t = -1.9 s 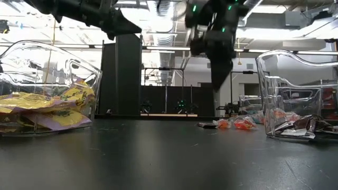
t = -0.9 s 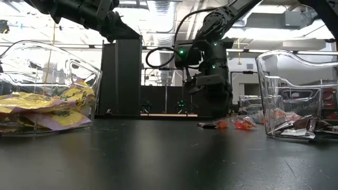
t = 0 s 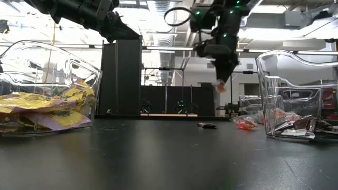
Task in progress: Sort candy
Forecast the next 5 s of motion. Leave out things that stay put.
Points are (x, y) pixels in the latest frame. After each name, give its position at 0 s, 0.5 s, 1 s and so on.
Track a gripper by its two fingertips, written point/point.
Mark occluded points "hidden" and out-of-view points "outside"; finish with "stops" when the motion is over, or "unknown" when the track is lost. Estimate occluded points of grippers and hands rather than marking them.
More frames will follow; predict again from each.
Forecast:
small orange wrapped candy: (220, 87) (232, 67) (235, 67) (248, 69) (266, 73) (267, 74) (266, 81) (261, 97) (256, 113) stops
robot's right gripper: (220, 88)/(220, 88) (231, 68)/(231, 68) (235, 69)/(235, 69) (237, 69)/(237, 69) (262, 74)/(262, 74) (264, 74)/(264, 74) (263, 75)/(265, 74) (260, 76)/(266, 73) (239, 76)/(242, 77) (241, 96)/(242, 97) (238, 91)/(240, 94)

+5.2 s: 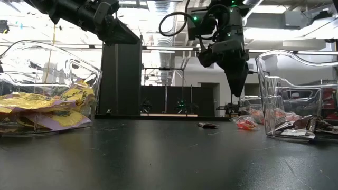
red-orange wrapped candy: (246, 123) (246, 123) (247, 124) (238, 119) (224, 88) (228, 55) (238, 68) (249, 91) (257, 110) stops
robot's right gripper: (235, 94)/(239, 96) (237, 111)/(242, 112) (245, 124)/(249, 124) (237, 120)/(237, 120) (221, 87)/(221, 87) (224, 53)/(224, 53) (266, 65)/(266, 65) (266, 73)/(275, 71) (248, 70)/(258, 72) (211, 88)/(220, 91) (202, 104)/(202, 103)

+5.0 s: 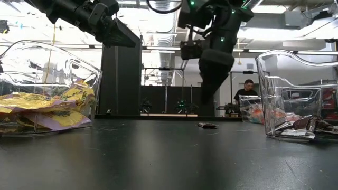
robot's right gripper: (202, 104)/(202, 103) (205, 117)/(201, 110) (212, 129)/(207, 120) (208, 126)/(206, 121) (206, 124)/(206, 124) (208, 120)/(208, 120) (210, 125)/(209, 117) (208, 122)/(208, 114) (203, 118)/(204, 114) (202, 118)/(214, 115) (198, 119)/(213, 118)

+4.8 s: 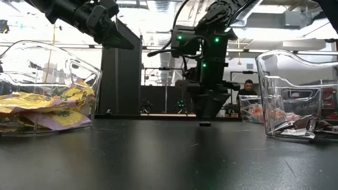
brown wrapped chocolate bar: (205, 124) (206, 124) (202, 123) (198, 123) (194, 124) (193, 124) (193, 124) (190, 122) (187, 121) stops
robot's left gripper: (134, 47)/(134, 47) (134, 47)/(133, 47) (133, 48)/(133, 47) (133, 48)/(133, 47) (133, 48)/(133, 48) (133, 48)/(133, 48) (131, 51)/(131, 51) (130, 53)/(130, 53) (131, 59)/(131, 59) (159, 97)/(161, 94) (171, 124)/(174, 120)
robot's right gripper: (199, 119)/(213, 117) (197, 127)/(212, 125) (198, 131)/(204, 130) (197, 131)/(201, 130) (192, 120)/(196, 119) (191, 102)/(194, 101) (194, 115)/(203, 112) (196, 127)/(206, 124) (198, 130)/(203, 128) (197, 130)/(200, 129) (195, 129)/(196, 129)

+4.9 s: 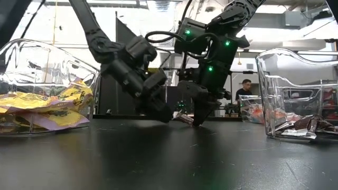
brown wrapped chocolate bar: (187, 119) (187, 118) (188, 117) (187, 115) (190, 111) (193, 107) (218, 56) (249, 43) (264, 26) (284, 76) (296, 117)
robot's left gripper: (168, 121)/(171, 117) (173, 124)/(173, 118) (180, 117)/(180, 112) (181, 116)/(181, 116) (181, 117)/(181, 117) (182, 115)/(182, 115) (203, 60)/(203, 60) (235, 39)/(235, 39) (246, 27)/(246, 27) (246, 29)/(246, 29) (243, 37)/(244, 23)
robot's right gripper: (195, 129)/(196, 129) (194, 129)/(195, 128) (194, 128)/(195, 128) (194, 128)/(195, 128) (195, 124)/(196, 123) (191, 87)/(195, 88) (201, 31)/(205, 33) (204, 24)/(208, 26) (204, 24)/(208, 25) (200, 19)/(204, 20) (201, 19)/(204, 20)

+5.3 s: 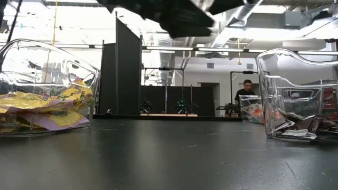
brown wrapped chocolate bar: (294, 118) (294, 118) (294, 118) (294, 118) (294, 118) (294, 118) (294, 118) (294, 118) (293, 117) (266, 118) (231, 118)
clear plastic bin of chocolates: (303, 96) (303, 96) (303, 96) (303, 96) (303, 96) (303, 96) (303, 96) (303, 96) (302, 96) (287, 94) (269, 93)
robot's left gripper: (212, 30)/(213, 21) (142, 43)/(142, 41) (82, 66)/(82, 66) (34, 92)/(34, 92) (90, 56)/(90, 56) (87, 25)/(87, 25) (71, 47)/(71, 47) (75, 39)/(75, 39) (78, 39)/(78, 39) (84, 42)/(84, 42) (85, 54)/(85, 54)
robot's right gripper: (209, 12)/(212, 14) (239, 41)/(240, 41) (241, 36)/(241, 37) (243, 43)/(243, 43) (225, 10)/(225, 10) (221, 11)/(221, 11) (268, 49)/(267, 50) (278, 59)/(261, 61) (286, 86)/(285, 86) (235, 104)/(235, 104) (217, 107)/(217, 107)

